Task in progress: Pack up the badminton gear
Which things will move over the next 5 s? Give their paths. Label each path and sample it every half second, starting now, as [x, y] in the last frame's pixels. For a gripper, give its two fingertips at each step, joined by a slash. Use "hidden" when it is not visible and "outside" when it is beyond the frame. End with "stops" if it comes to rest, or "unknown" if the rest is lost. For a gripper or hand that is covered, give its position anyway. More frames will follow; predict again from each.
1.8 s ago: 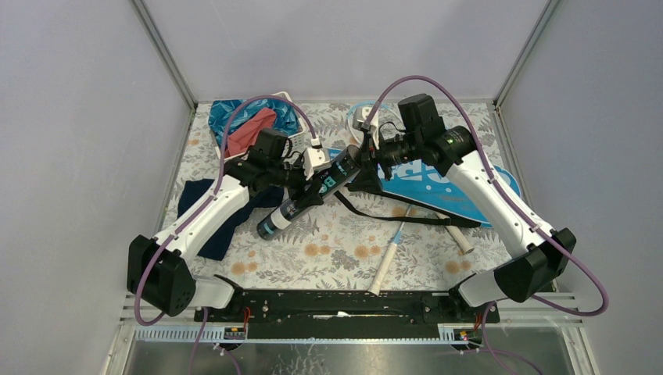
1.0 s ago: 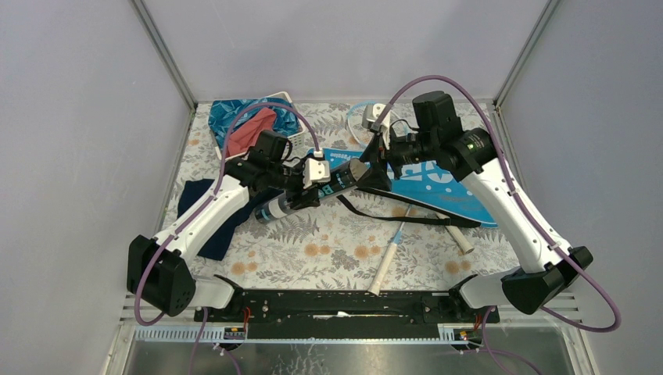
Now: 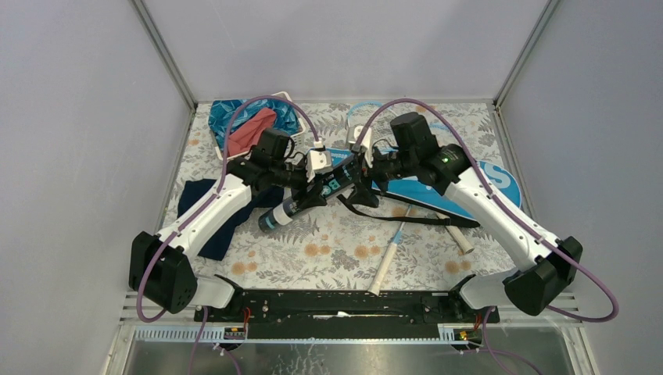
black shuttlecock tube: [310, 195] [325, 159] [330, 162] [336, 164] [340, 163] [344, 161] [354, 169] [364, 178] [365, 182] [366, 187] [365, 188]
robot's left gripper: [325, 183]/[328, 202] [328, 149]/[337, 164] [340, 141]/[347, 147] [341, 148]/[346, 151] [342, 146]/[346, 149] [341, 145]/[347, 150] [306, 134]/[320, 145] [248, 153]/[272, 172] [214, 192]/[235, 208] [203, 198]/[223, 210] [216, 209]/[228, 215]
robot's right gripper: [347, 200]/[352, 175] [365, 156]/[384, 129] [343, 171]/[355, 154] [336, 173]/[343, 161] [329, 177]/[334, 168] [334, 176]/[338, 166] [350, 174]/[355, 161] [361, 195]/[364, 178] [364, 206]/[366, 189] stops

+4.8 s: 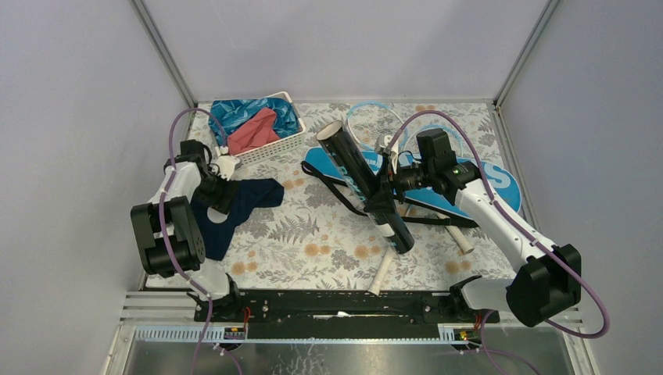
black shuttlecock tube: [366, 187] [365, 188] [367, 187] [378, 179] [391, 171] [396, 168] stops
translucent round tube lid: [219, 212] [226, 215] [265, 219] [305, 239] [318, 244] hidden hidden hidden hidden hidden [305, 225]
robot's left gripper: [211, 202]/[228, 211] [220, 208]/[225, 210] [251, 210]/[251, 210] [287, 218]/[287, 218] [307, 218]/[308, 243] [327, 232]/[321, 259] [328, 237]/[323, 257] [314, 227]/[313, 241] [302, 216]/[303, 243] [310, 221]/[310, 247] [302, 222]/[303, 235]
robot's right gripper: [364, 208]/[366, 191] [363, 208]/[366, 191] [363, 208]/[365, 192] [367, 203]/[371, 187] [384, 184]/[392, 173] stops

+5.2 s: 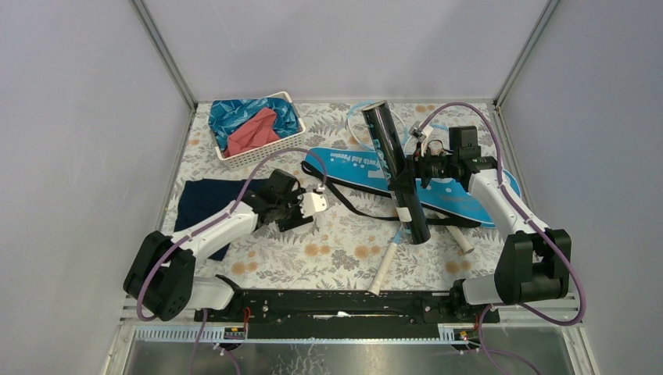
black shuttlecock tube: [397, 173] [397, 173] [397, 173] [393, 177] [389, 181] [389, 189] [402, 207] stops
translucent round tube lid: [305, 225] hidden hidden hidden hidden hidden hidden hidden [317, 180] [329, 168] [335, 166]
robot's left gripper: [294, 210]/[298, 224] [297, 213]/[308, 234] [298, 216]/[306, 231] [293, 215]/[302, 229] [290, 206]/[299, 219] [285, 193]/[296, 205] [296, 180]/[305, 192] [307, 182]/[315, 192] [319, 174]/[325, 186] [332, 159]/[338, 173] [339, 159]/[344, 174]
robot's right gripper: [389, 186]/[396, 175] [389, 185]/[396, 175] [388, 185]/[396, 175] [388, 186]/[396, 176] [380, 193]/[389, 183] [386, 201]/[397, 188] [397, 221]/[409, 208] [392, 215]/[406, 200] [365, 179]/[378, 166] [345, 162]/[348, 161] [345, 158]/[344, 159]

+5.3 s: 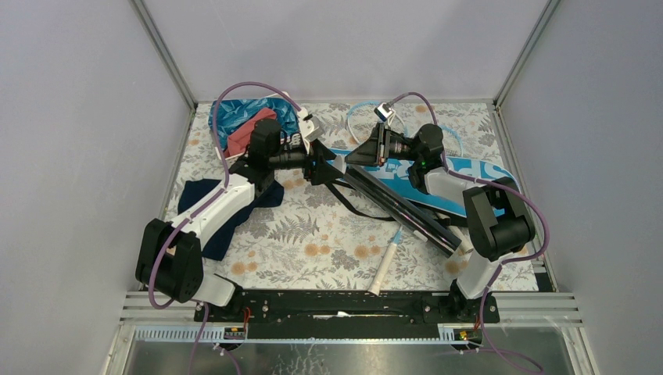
black shuttlecock tube: [402, 209] [402, 209] [402, 209] [402, 209] [402, 209] [402, 209] [402, 213] [397, 218] [384, 205] [367, 187] [333, 169]
translucent round tube lid: [339, 165] [338, 165] [338, 166] [356, 162] [389, 162] hidden hidden hidden hidden hidden [395, 165]
blue badminton racket: [409, 208] [409, 208] [409, 208] [409, 208] [409, 208] [409, 208] [409, 208] [409, 208] [406, 207] [398, 203] [396, 202]
robot's left gripper: [339, 159]/[345, 173] [339, 159]/[345, 173] [338, 160]/[344, 174] [334, 155]/[344, 177] [339, 174]/[355, 182] [356, 202]/[374, 196] [366, 201]/[382, 193] [377, 201]/[392, 191] [370, 184]/[381, 177] [359, 158]/[368, 159] [329, 134]/[338, 147]
robot's right gripper: [344, 158]/[344, 159] [341, 165]/[341, 166] [341, 167]/[341, 167] [351, 164]/[351, 164] [397, 148]/[397, 148] [408, 172]/[408, 172] [403, 194]/[403, 194] [394, 201]/[394, 201] [396, 196]/[396, 196] [399, 171]/[399, 171] [399, 159]/[399, 159]

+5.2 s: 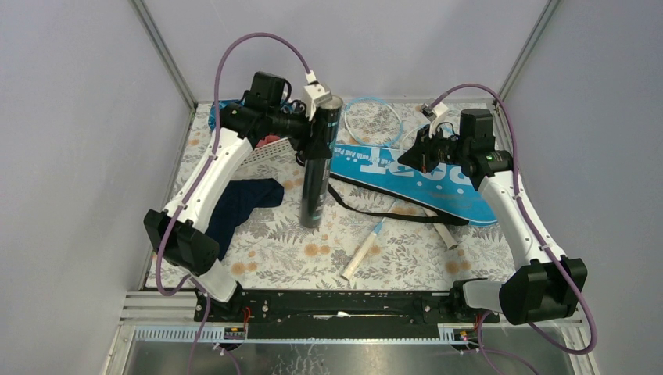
black shuttlecock tube: [320, 163] [310, 189] [305, 204] [307, 206] [308, 207] [306, 208] [304, 209] [303, 210] [302, 212] [298, 215] [298, 215]
translucent round tube lid: [395, 165] hidden hidden hidden [369, 187] [368, 189] [366, 192] [366, 195] [366, 197] [363, 201] [360, 191]
robot's left gripper: [322, 139]/[332, 153] [324, 176]/[330, 194] [331, 195]/[333, 214] [333, 196]/[335, 216] [333, 196]/[335, 215] [333, 196]/[335, 215] [332, 198]/[333, 218] [331, 200]/[332, 220] [331, 204]/[331, 224] [329, 207]/[331, 226] [328, 202]/[332, 220]
robot's right gripper: [399, 159]/[399, 159] [396, 158]/[396, 158] [378, 178]/[378, 178] [372, 188]/[372, 188] [375, 192]/[375, 192] [371, 196]/[371, 196] [369, 199]/[369, 199] [366, 203]/[366, 203] [364, 208]/[364, 208] [361, 209]/[361, 209] [359, 198]/[359, 198]

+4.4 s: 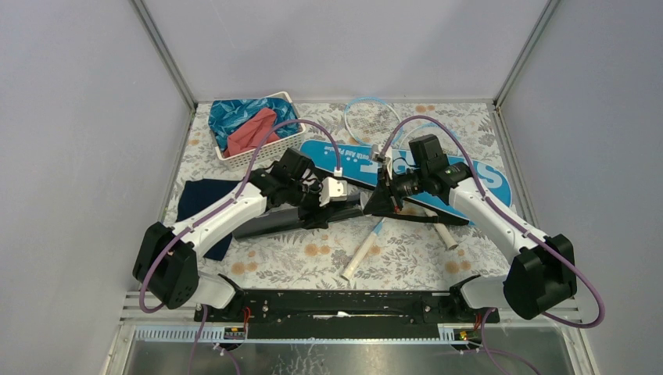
translucent round tube lid: [364, 203] [361, 193] [358, 184] [360, 175] [360, 184] [359, 194] [359, 199] [357, 209] [354, 214] [352, 217] [351, 222]
robot's left gripper: [330, 208]/[331, 227] [328, 203]/[331, 221] [330, 200]/[335, 215] [337, 196]/[342, 209] [336, 194]/[339, 211] [335, 195]/[335, 214] [335, 197]/[334, 216] [336, 201]/[332, 221] [336, 204]/[331, 224] [335, 207]/[329, 226] [336, 212]/[328, 232]
robot's right gripper: [362, 211]/[362, 211] [359, 199]/[359, 199] [357, 190]/[357, 190] [356, 184]/[356, 184] [357, 191]/[357, 191] [357, 203]/[357, 203] [356, 208]/[356, 206] [357, 217]/[356, 213] [355, 222]/[354, 219] [353, 226]/[352, 224] [352, 232]/[351, 230]

